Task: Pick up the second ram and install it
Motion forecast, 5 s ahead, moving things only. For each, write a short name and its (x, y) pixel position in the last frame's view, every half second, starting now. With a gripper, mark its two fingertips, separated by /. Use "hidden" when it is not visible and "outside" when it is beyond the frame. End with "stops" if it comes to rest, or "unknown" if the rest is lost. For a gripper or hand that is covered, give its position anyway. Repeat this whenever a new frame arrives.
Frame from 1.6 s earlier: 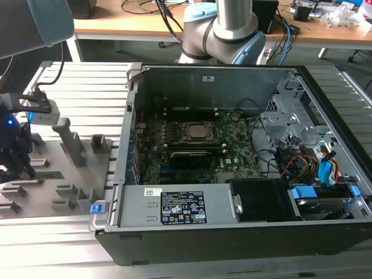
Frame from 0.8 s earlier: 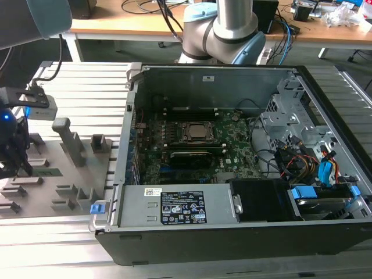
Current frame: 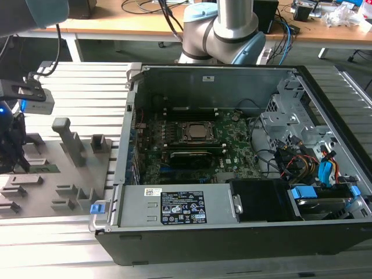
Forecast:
green RAM stick: (26, 169) (22, 164) (18, 159) (15, 154) (11, 149) (8, 144) (4, 140) (2, 135) (0, 130) (0, 122) (0, 113)
gripper: (27, 174)/(26, 176) (23, 170)/(22, 172) (20, 166)/(19, 167) (16, 162)/(15, 163) (11, 156)/(11, 158) (8, 152)/(8, 154) (5, 148)/(4, 150) (1, 143)/outside outside outside outside

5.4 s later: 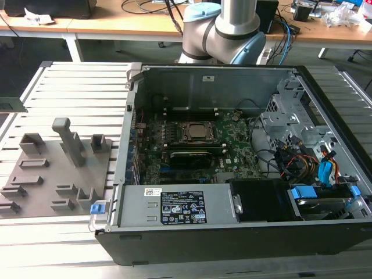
green RAM stick: (0, 105) (0, 91) (0, 89) (6, 89) (15, 89) (32, 89) (49, 89) (67, 89) (85, 89) (102, 89) (120, 89)
gripper: outside outside (1, 98)/(0, 99) (9, 98)/(8, 99) (25, 97)/(24, 99) (38, 97)/(38, 99) (53, 97)/(52, 99) (72, 97)/(72, 98) (84, 97)/(84, 98) (100, 96)/(99, 98) (120, 96)/(119, 97)

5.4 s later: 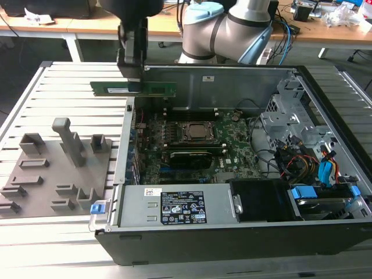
green RAM stick: (134, 89) (153, 89) (175, 89) (197, 89) (214, 89) (231, 89) (248, 88) (266, 88) (261, 91) (256, 94) (251, 96)
gripper: (137, 96)/(137, 97) (154, 96)/(154, 97) (175, 95)/(175, 97) (193, 95)/(194, 96) (212, 94)/(213, 96) (231, 94)/(231, 95) (248, 93)/(249, 95) (265, 93)/(265, 94) (275, 92)/(275, 94) (263, 93)/(264, 94) (248, 97)/(248, 99)

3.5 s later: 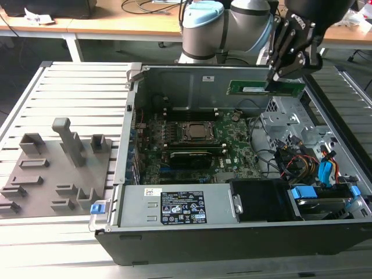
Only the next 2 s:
green RAM stick: (266, 88) (261, 91) (256, 94) (251, 96) (246, 99)
gripper: (265, 93)/(265, 94) (275, 92)/(275, 94) (263, 93)/(264, 94) (248, 97)/(248, 99) (245, 104)/(246, 105)

